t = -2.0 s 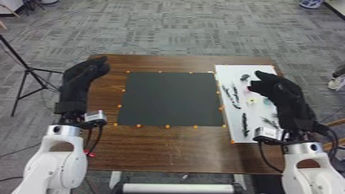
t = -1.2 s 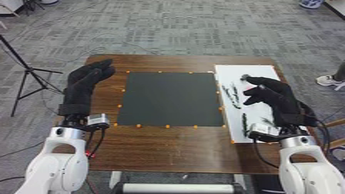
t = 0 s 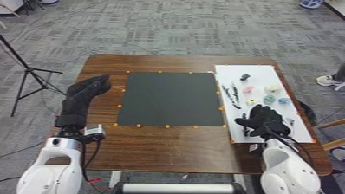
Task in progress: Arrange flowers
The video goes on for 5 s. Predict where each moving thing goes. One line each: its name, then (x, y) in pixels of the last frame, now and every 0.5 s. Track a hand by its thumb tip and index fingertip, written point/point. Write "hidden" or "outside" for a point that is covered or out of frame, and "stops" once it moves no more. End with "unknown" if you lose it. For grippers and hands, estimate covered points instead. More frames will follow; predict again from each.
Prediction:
short straight green sprig: (245, 125) (245, 125) (245, 125) (246, 123) (240, 115) (216, 102) (180, 100) (164, 98) (148, 98) (143, 106) (140, 113)
left: (99, 84)/(109, 77) (101, 85)/(111, 78) (103, 87)/(114, 80) (105, 88)/(115, 81) (100, 89)/(111, 82) (87, 89)/(98, 83) (79, 91)/(89, 85) (80, 89)/(91, 84) (76, 83)/(87, 77) (80, 81)/(91, 75) (85, 81)/(96, 75)
right: (236, 121)/(252, 111) (237, 128)/(253, 116) (237, 127)/(246, 117) (239, 126)/(245, 118) (234, 120)/(239, 110) (211, 105)/(215, 95) (173, 104)/(176, 94) (157, 101)/(161, 93) (143, 102)/(146, 93) (138, 107)/(142, 98) (135, 110)/(140, 100)

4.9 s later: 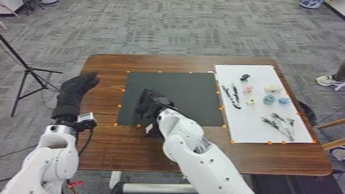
left: (86, 79)/(97, 73) (83, 88)/(94, 82) (80, 97)/(91, 91) (80, 103)/(91, 97) (81, 101)/(91, 95) (82, 99)/(93, 93) (83, 98)/(94, 92) (85, 97)/(96, 91) stops
right: (136, 110)/(140, 101) (133, 108)/(141, 99) (130, 106)/(143, 98) (135, 108)/(146, 101) (130, 125)/(136, 118) (127, 130)/(133, 123) (125, 130)/(132, 122) (122, 128)/(130, 121) (124, 131)/(131, 122) (127, 132)/(134, 124) (127, 130)/(134, 122)

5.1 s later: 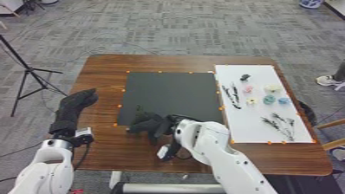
three-branched green sprig: (280, 126) (280, 126) (280, 126) (279, 126) (279, 125) (278, 117) (263, 104) (208, 102) (175, 100) (164, 112) (157, 110)
right: (127, 130)/(134, 121) (187, 123)/(198, 114) (247, 116)/(261, 107) (281, 123)/(298, 112) (278, 130)/(292, 120) (279, 123)/(287, 115) (269, 108)/(277, 102) (214, 109)/(221, 103) (181, 105)/(187, 99) (171, 114)/(171, 105) (165, 111)/(166, 101)

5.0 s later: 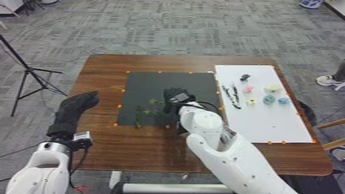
left: (87, 99)/(98, 92) (89, 99)/(100, 93) (90, 100)/(101, 94) (91, 100)/(101, 94) (91, 100)/(101, 93) (91, 100)/(102, 94) (92, 100)/(103, 94) (94, 101)/(104, 95) (96, 99)/(106, 93) stops
right: (165, 111)/(166, 101) (168, 110)/(170, 101) (163, 107)/(170, 99) (164, 102)/(175, 95) (173, 107)/(183, 100) (167, 112)/(175, 105) (162, 117)/(170, 110) (159, 112)/(166, 106) (146, 121)/(152, 112) (141, 124)/(146, 112) (140, 122)/(145, 111)

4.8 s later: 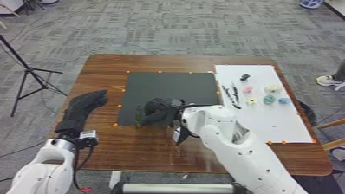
three-branched green sprig: (161, 114) (161, 114) (161, 114) (165, 113) (169, 113) stops
right: (141, 123)/(146, 111) (139, 122)/(144, 110) (140, 122)/(144, 110) (141, 116)/(147, 106) (143, 112)/(150, 102) (139, 99)/(147, 89) (186, 99)/(194, 91) (237, 93)/(250, 87) (231, 96)/(245, 86) (226, 98)/(239, 87) (226, 99)/(234, 89)

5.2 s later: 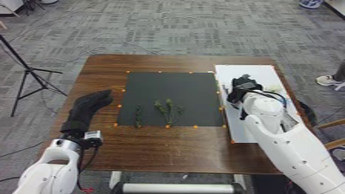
dark forked sprig: (232, 96) (233, 95) (220, 96) (207, 97) (200, 100) (201, 106) (199, 109) (197, 110) stops
right: (227, 99)/(232, 91) (230, 98)/(232, 89) (217, 99)/(220, 91) (204, 101)/(207, 92) (197, 104)/(200, 95) (198, 110)/(201, 101) (196, 113)/(199, 105) (194, 115)/(197, 106) (192, 116)/(196, 106) (188, 117)/(196, 105) (185, 116)/(196, 105)

